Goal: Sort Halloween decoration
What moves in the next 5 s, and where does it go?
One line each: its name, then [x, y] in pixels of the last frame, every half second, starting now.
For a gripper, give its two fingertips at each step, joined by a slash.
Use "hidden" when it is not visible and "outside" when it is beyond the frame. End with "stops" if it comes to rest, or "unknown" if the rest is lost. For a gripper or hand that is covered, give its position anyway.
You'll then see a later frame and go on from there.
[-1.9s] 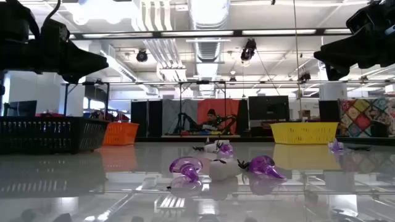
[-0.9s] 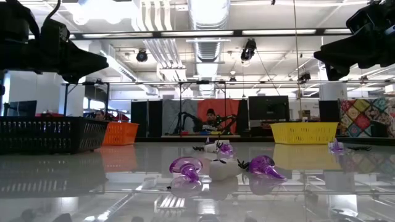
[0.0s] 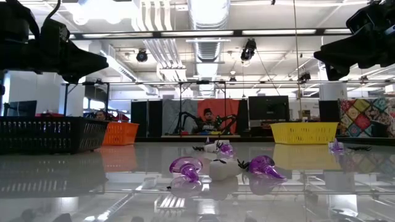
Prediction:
robot's left gripper: [108, 66]/[107, 62] [108, 66]/[107, 62] [108, 66]/[107, 62] [108, 66]/[107, 62] [108, 67]/[107, 63] [109, 65]/[108, 61] [110, 69]/[109, 64] [110, 68]/[110, 64] [113, 61]/[113, 57] stops

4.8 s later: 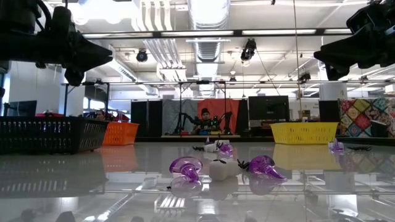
robot's left gripper: [113, 60]/[113, 56] [113, 61]/[113, 56] [113, 50]/[113, 44] [111, 41]/[111, 35] [102, 35]/[102, 30] [100, 52]/[100, 48] [92, 50]/[91, 46] [89, 41]/[88, 36] stops
robot's right gripper: [321, 63]/[315, 67] [314, 42]/[310, 49] [306, 19]/[303, 27] [300, 23]/[299, 29] [295, 42]/[297, 46] [314, 68]/[319, 72] [326, 97]/[332, 99] [339, 121]/[346, 121] [340, 143]/[347, 142] [336, 144]/[343, 143] [332, 145]/[339, 145]

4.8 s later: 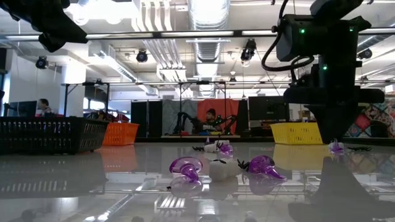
purple witch hat: [336, 146] [329, 139] [321, 132] [298, 112] [288, 102] [294, 114] hidden hidden hidden hidden hidden
robot's left gripper: [87, 42]/[86, 38] [87, 42]/[86, 38] [87, 42]/[86, 38] [87, 43]/[87, 38] [87, 43]/[87, 38] [87, 43]/[87, 38] [87, 43]/[87, 38] [90, 47]/[89, 42] [103, 55]/[103, 48] [116, 66]/[115, 61] [133, 83]/[131, 79]
robot's right gripper: [332, 145]/[339, 144] [336, 147]/[342, 146] [340, 147]/[341, 147] [297, 113]/[298, 113] [288, 103]/[288, 103] [296, 116]/[296, 116] [302, 128]/[302, 128] [297, 127]/[303, 125] [278, 99]/[285, 99] [286, 76]/[293, 77] [288, 68]/[296, 70]

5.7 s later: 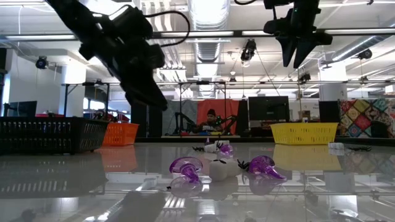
robot's left gripper: [166, 110]/[166, 106] [185, 131]/[186, 129] [192, 148]/[194, 146] [195, 158]/[196, 156] [204, 157]/[204, 157] [196, 139]/[196, 139] [195, 126]/[195, 126] [197, 138]/[198, 136] [199, 149]/[200, 147] [202, 149]/[204, 149] [204, 149]/[204, 149]

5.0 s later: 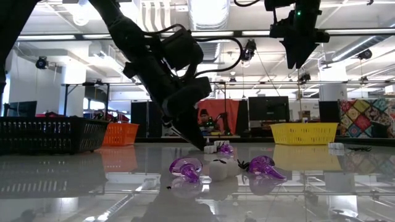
black plastic spider: hidden [204, 147] [204, 147] [204, 147] hidden [230, 147] [230, 147] [230, 147] [230, 147] [233, 147] [227, 146]
robot's left gripper: [204, 149]/[204, 149] [204, 137]/[204, 137] [206, 129]/[205, 129] [207, 147]/[205, 147] [215, 154]/[215, 154] [216, 149]/[216, 149] [221, 132]/[221, 132] [224, 130]/[224, 130] [230, 134]/[229, 134] [227, 158]/[227, 159] [217, 164]/[217, 165]
robot's right gripper: [291, 69]/[297, 69] [291, 69]/[297, 69] [295, 74]/[301, 74] stops

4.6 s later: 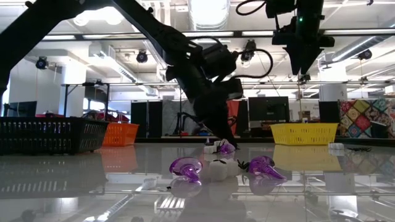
black plastic spider: [233, 147] [225, 145] [216, 141] [201, 121] [168, 95] [127, 114] hidden hidden hidden hidden hidden
robot's left gripper: [225, 163]/[225, 163] [216, 164]/[216, 164] [213, 145]/[213, 145] [203, 116]/[203, 116] [165, 92]/[165, 92] [123, 113]/[123, 113] [110, 121]/[110, 121] [111, 111]/[111, 111] [113, 87]/[114, 86] [106, 89]/[106, 88] [103, 90]/[103, 89]
robot's right gripper: [296, 75]/[303, 74] [296, 75]/[303, 74] [296, 75]/[303, 74] [296, 75]/[303, 74] [296, 75]/[303, 74] [295, 76]/[302, 77] [294, 77]/[302, 78] [286, 77]/[294, 78] [270, 89]/[278, 91] [247, 115]/[250, 117] [223, 120]/[224, 121]

